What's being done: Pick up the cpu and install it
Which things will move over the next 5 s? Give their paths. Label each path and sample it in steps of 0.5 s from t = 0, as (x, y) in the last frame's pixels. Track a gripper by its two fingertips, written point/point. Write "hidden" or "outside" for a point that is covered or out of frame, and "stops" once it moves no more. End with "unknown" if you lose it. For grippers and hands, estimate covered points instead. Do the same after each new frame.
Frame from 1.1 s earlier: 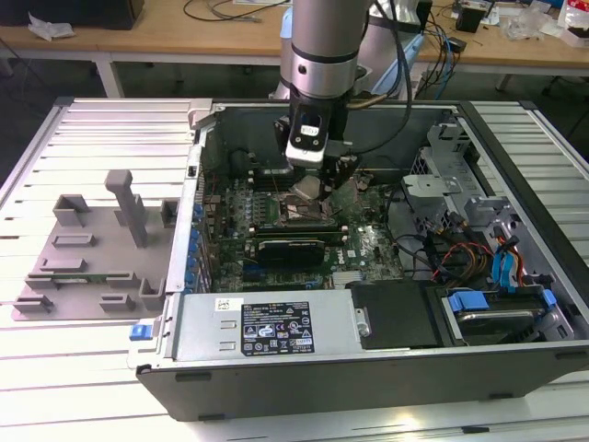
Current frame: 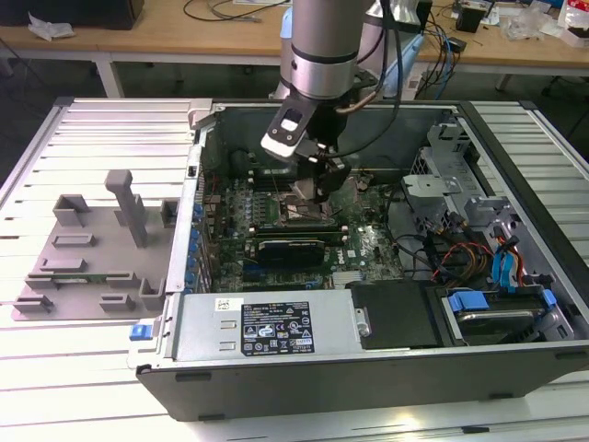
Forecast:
square silver CPU: (306, 189) (306, 189) (306, 190) (306, 190) (306, 191) (307, 193) (307, 196) (307, 198) (306, 200) stops
gripper: (318, 202)/(304, 184) (316, 203)/(306, 184) (313, 204)/(309, 184) (313, 203)/(308, 183) (313, 205)/(308, 185) (313, 206)/(307, 187) (311, 211)/(308, 191) (310, 213)/(307, 193) (308, 214)/(305, 194) (307, 215)/(303, 195) (306, 218)/(302, 199)

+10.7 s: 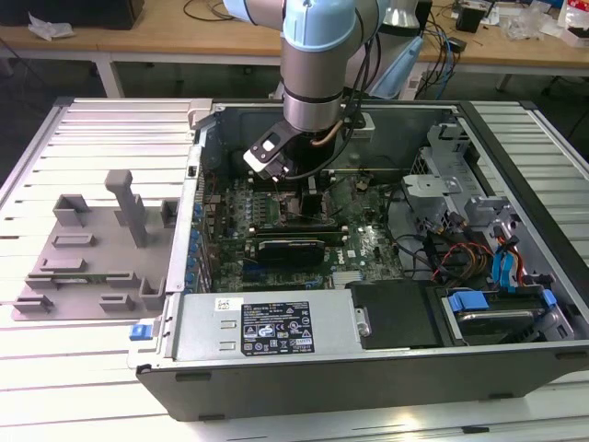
gripper: (305, 221)/(302, 199) (305, 220)/(302, 199) (305, 220)/(302, 198) (305, 220)/(302, 198) (305, 219)/(302, 198) (305, 220)/(301, 196) (306, 216)/(302, 192) (305, 212)/(302, 198) (304, 207)/(303, 204) stops

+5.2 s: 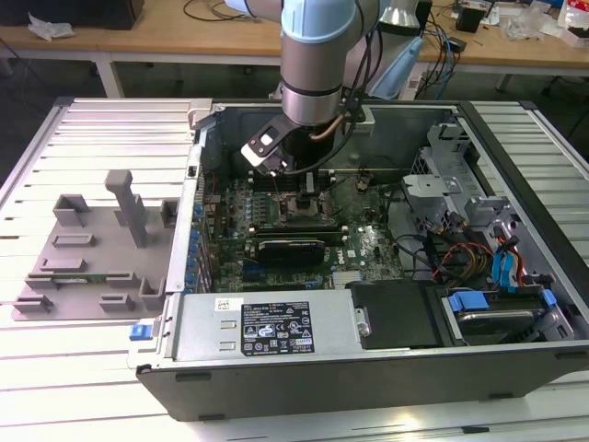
gripper: (302, 207)/(302, 206) (302, 207)/(302, 207) (302, 207)/(302, 207) (302, 207)/(302, 207) (302, 206)/(302, 206) (303, 198)/(303, 198) (304, 190)/(304, 190) stops

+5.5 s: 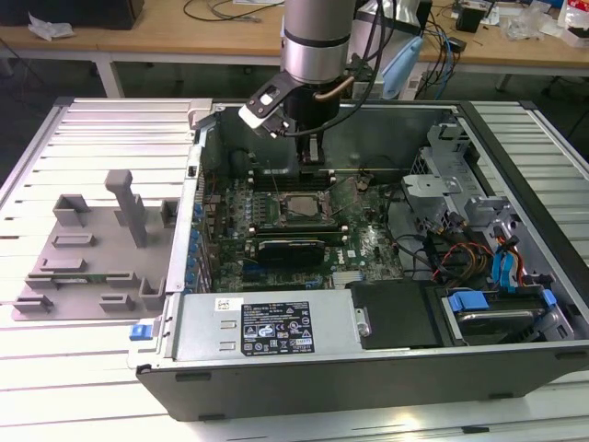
metal CPU socket retention plate: (342, 196) (342, 196) (342, 196) (342, 196) (342, 196) (342, 196) (342, 196) (342, 196) (342, 196) (336, 198) (322, 201)
gripper: (305, 181)/(305, 181) (306, 181)/(306, 181) (316, 181)/(316, 181) (334, 181)/(334, 180) (352, 180)/(352, 180) (366, 180)/(366, 180) (366, 185)/(366, 185) (365, 189)/(365, 189) (365, 190)/(365, 189) stops

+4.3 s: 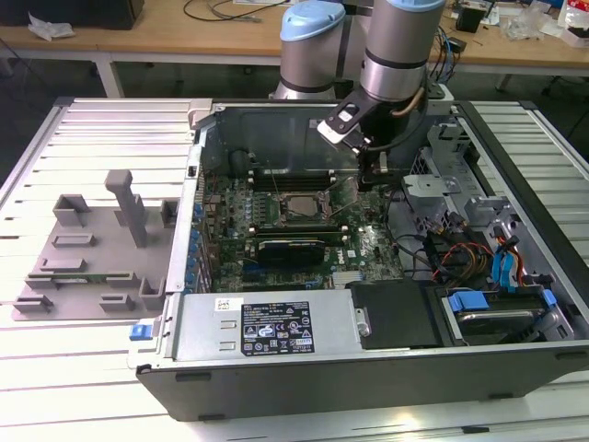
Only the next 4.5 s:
metal CPU socket retention plate: (342, 196) (328, 200) (313, 203) (304, 205) stops
gripper: (363, 190)/(363, 189) (361, 190)/(361, 189) (356, 189)/(356, 189) (348, 188)/(348, 188) (339, 187)/(339, 187) (331, 186)/(331, 186) (326, 186)/(326, 186) (322, 186)/(322, 186) (318, 187)/(318, 187) (313, 194)/(313, 194)

